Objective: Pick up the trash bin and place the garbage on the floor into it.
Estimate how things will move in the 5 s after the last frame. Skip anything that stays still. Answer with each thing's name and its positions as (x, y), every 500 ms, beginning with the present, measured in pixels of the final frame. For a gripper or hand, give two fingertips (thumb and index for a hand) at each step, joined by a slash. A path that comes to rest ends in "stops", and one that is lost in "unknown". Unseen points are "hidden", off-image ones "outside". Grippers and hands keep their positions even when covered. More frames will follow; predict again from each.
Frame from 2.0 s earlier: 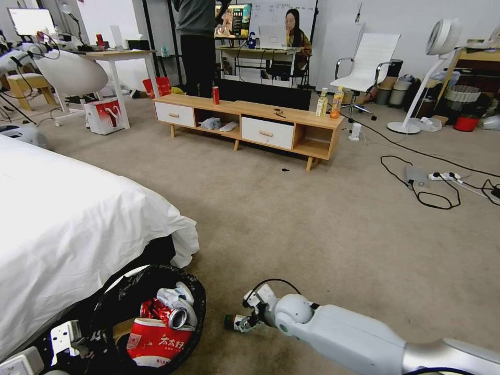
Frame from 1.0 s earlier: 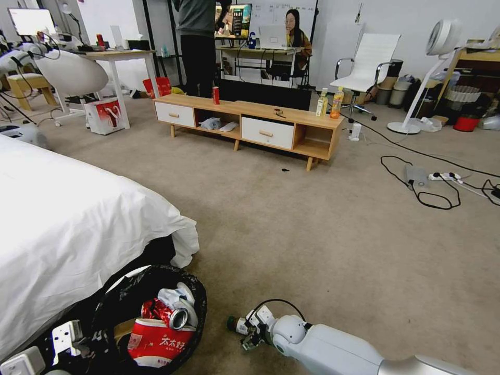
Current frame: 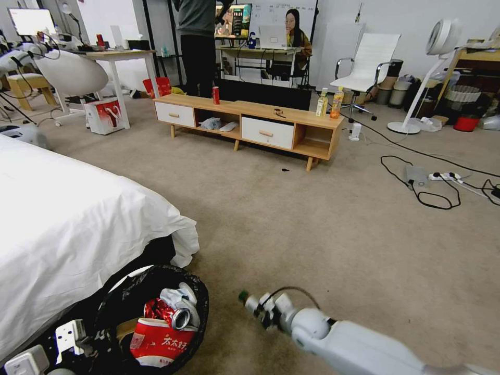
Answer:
plastic bottle with green cap: (259, 310) (263, 232) (216, 227) (166, 244) (162, 276) (166, 282) (155, 295) (164, 299) (168, 311) (165, 324) (165, 326)
robot's left gripper: (110, 325)/(111, 324) (116, 320)/(117, 320) (114, 315)/(115, 315) (115, 314)/(115, 314) (114, 314)/(115, 314) (115, 315)/(116, 314) (115, 315)/(116, 315) (116, 314)/(116, 314) (116, 315)/(116, 315) stops
robot's right gripper: (262, 304)/(257, 309) (269, 228)/(262, 232) (217, 196)/(209, 201) (169, 248)/(160, 256) (166, 276)/(157, 284) (171, 282)/(163, 289) (158, 296)/(150, 304) (167, 300)/(157, 308) (183, 289)/(157, 314) (188, 274)/(157, 302) (189, 235)/(155, 259)

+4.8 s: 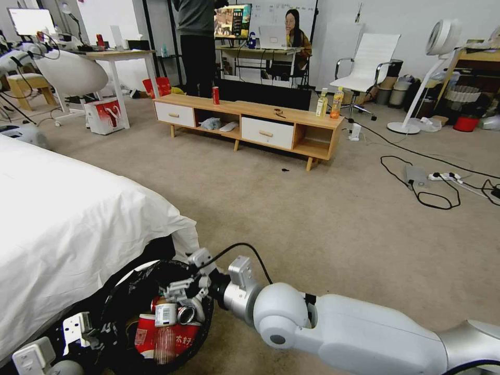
plastic bottle with green cap: (166, 325) (164, 328) (163, 331) (162, 334) (168, 335) (173, 335) stops
trash bin with black liner: (156, 318) (155, 320) (155, 322) (154, 324) (160, 324) (166, 324) stops
seated person's hand: outside outside outside outside outside outside outside outside outside (448, 147)/(439, 148) (398, 136)/(390, 139)
robot's left gripper: (116, 318)/(117, 318) (115, 319)/(116, 318) (114, 322)/(114, 322) (110, 326)/(111, 326) (117, 325)/(118, 325) (123, 324)/(124, 323) stops
robot's right gripper: (188, 253)/(156, 279) (189, 216)/(153, 238) (270, 167)/(237, 176) (387, 135)/(348, 133) (417, 195)/(367, 199) (407, 224)/(358, 227) (406, 230)/(358, 233) stops

